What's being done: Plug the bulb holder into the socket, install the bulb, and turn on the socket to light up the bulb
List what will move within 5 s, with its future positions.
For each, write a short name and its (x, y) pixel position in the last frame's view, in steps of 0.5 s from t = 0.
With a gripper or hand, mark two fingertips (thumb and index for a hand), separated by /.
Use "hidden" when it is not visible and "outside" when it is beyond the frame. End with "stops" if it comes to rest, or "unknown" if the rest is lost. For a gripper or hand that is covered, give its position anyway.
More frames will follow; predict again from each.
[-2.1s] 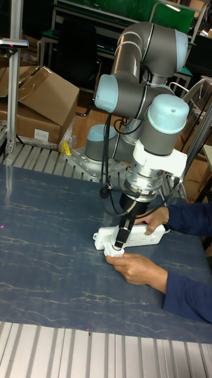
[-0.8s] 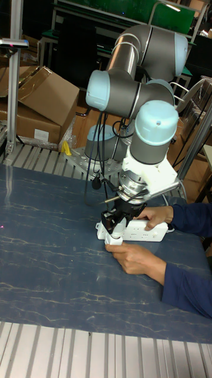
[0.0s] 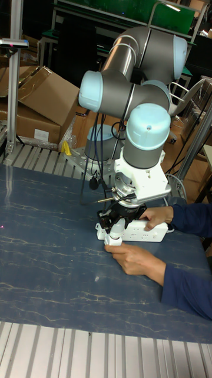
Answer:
white power strip: (132, 231) (131, 232) (130, 233) (129, 234) stops
white bulb holder with red switch: (113, 240) (112, 243) (112, 245) (111, 247) (111, 248) (111, 248) (112, 248) (112, 248) (112, 249) stops
white light bulb: (117, 228) (118, 230) (118, 232) (119, 234) (119, 234) (118, 233) (118, 233) (118, 233) (118, 234) stops
black two-finger gripper: (108, 232)/(126, 227) (109, 235)/(129, 228) (110, 237)/(133, 229) (111, 240)/(136, 230) (118, 243)/(137, 229) (126, 246)/(137, 228) (133, 249)/(137, 228) (129, 247)/(129, 227) (125, 244)/(122, 227) (123, 243)/(117, 227) (123, 243)/(117, 229)
human hand on the left: (121, 245)/(105, 247) (121, 247)/(104, 249) (120, 249)/(103, 251) (120, 252)/(102, 253) (120, 252)/(102, 253) (120, 252)/(103, 253) (121, 252)/(103, 253) (121, 252)/(103, 254) (121, 253)/(104, 254) stops
human hand on the right: (147, 229)/(132, 219) (146, 230)/(131, 220) (145, 231)/(130, 221) (144, 231)/(129, 222) (144, 231)/(127, 222) (144, 230)/(124, 221) (144, 230)/(122, 221) (144, 230)/(124, 221) (144, 231)/(125, 221) (144, 231)/(127, 222) (144, 231)/(128, 222)

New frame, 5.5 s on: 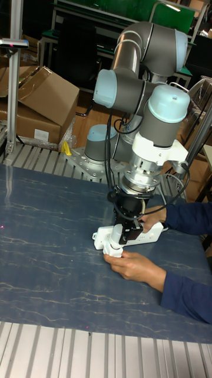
white power strip: (129, 235) (129, 235) (129, 235) (129, 235) (128, 235) (128, 235) (128, 234) (128, 233) (128, 232) stops
white bulb holder with red switch: (113, 250) (113, 250) (113, 250) (113, 250) (113, 250) (113, 249) (112, 248) (112, 246) (112, 244) (112, 243) (113, 242)
white light bulb: (118, 236) (118, 236) (118, 236) (118, 236) (118, 235) (119, 234) (119, 233) (119, 232) (118, 230) (118, 229) (118, 228)
black two-finger gripper: (122, 243)/(117, 231) (122, 243)/(118, 231) (121, 244)/(119, 230) (120, 244)/(120, 230) (119, 243)/(122, 229) (117, 241)/(122, 228) (115, 240)/(123, 226) (113, 237)/(124, 225) (111, 235)/(125, 224) (110, 233)/(125, 223) (110, 232)/(126, 222)
human hand on the left: (122, 254)/(104, 256) (122, 254)/(104, 256) (122, 254)/(104, 256) (122, 254)/(105, 256) (122, 254)/(105, 256) (122, 253)/(105, 255) (121, 251)/(105, 253) (121, 250)/(105, 252) (121, 249)/(105, 251) (121, 248)/(104, 249) (121, 247)/(105, 248)

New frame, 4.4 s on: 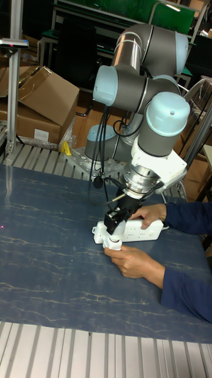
black two-finger gripper: (110, 234)/(125, 223) (110, 232)/(126, 222) (109, 231)/(128, 221) (109, 230)/(130, 220) (109, 236)/(130, 225) (110, 243)/(130, 229) (111, 245)/(129, 230) (111, 244)/(128, 229) (111, 243)/(126, 227) (111, 242)/(126, 227) (111, 241)/(128, 227)

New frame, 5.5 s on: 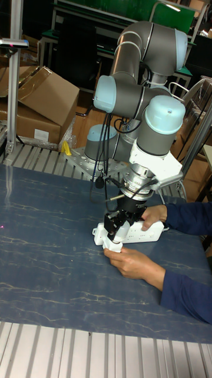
black two-finger gripper: (111, 240)/(129, 228) (109, 240)/(131, 229) (107, 240)/(133, 230) (104, 243)/(129, 231) (106, 244)/(128, 231) (109, 244)/(126, 230) (111, 244)/(125, 229) (112, 244)/(125, 231) (112, 243)/(126, 233) (112, 242)/(127, 235) (109, 238)/(126, 234)

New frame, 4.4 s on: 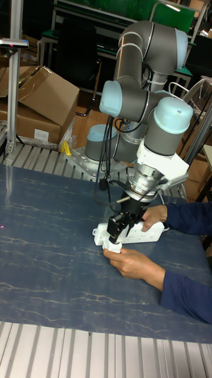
black two-finger gripper: (112, 242)/(127, 235) (110, 239)/(126, 234) (107, 239)/(130, 233) (106, 241)/(131, 231) (106, 242)/(129, 229) (106, 242)/(128, 227) (107, 243)/(126, 227) (109, 243)/(125, 227) (112, 242)/(126, 228) (114, 242)/(127, 229) (113, 241)/(128, 229)

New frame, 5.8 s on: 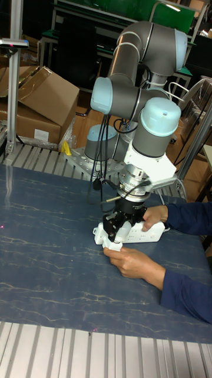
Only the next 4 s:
white power strip: (130, 233) (130, 233) (130, 233) (129, 233) (127, 234) (123, 235) (117, 236) (108, 239) (100, 241)
white bulb holder with red switch: (112, 244) (112, 245) (113, 245) (111, 245) (108, 245) (102, 245) (95, 247) (85, 249) (75, 252)
white light bulb: (123, 232) (122, 231) (121, 231) (119, 232) (116, 231) (109, 228) (102, 229) (91, 231) (80, 233)
black two-finger gripper: (112, 241)/(131, 229) (110, 240)/(131, 232) (109, 238)/(131, 235) (108, 240)/(134, 238) (110, 243)/(132, 240) (115, 243)/(121, 243) (117, 243)/(120, 244) (119, 243)/(122, 244) (120, 243)/(124, 244)
human hand on the left: (121, 249)/(104, 250) (121, 249)/(104, 250) (121, 249)/(104, 250) (120, 249)/(103, 250) (119, 249)/(101, 252) (117, 250)/(99, 256) (123, 249)/(108, 258) (134, 249)/(125, 259) (145, 248)/(141, 261)
human hand on the right: (144, 231)/(129, 220) (144, 231)/(129, 220) (144, 231)/(129, 221) (143, 231)/(129, 221) (143, 231)/(128, 223) (142, 232)/(128, 226) (141, 233)/(123, 227) (138, 235)/(116, 228) (135, 237)/(108, 228)

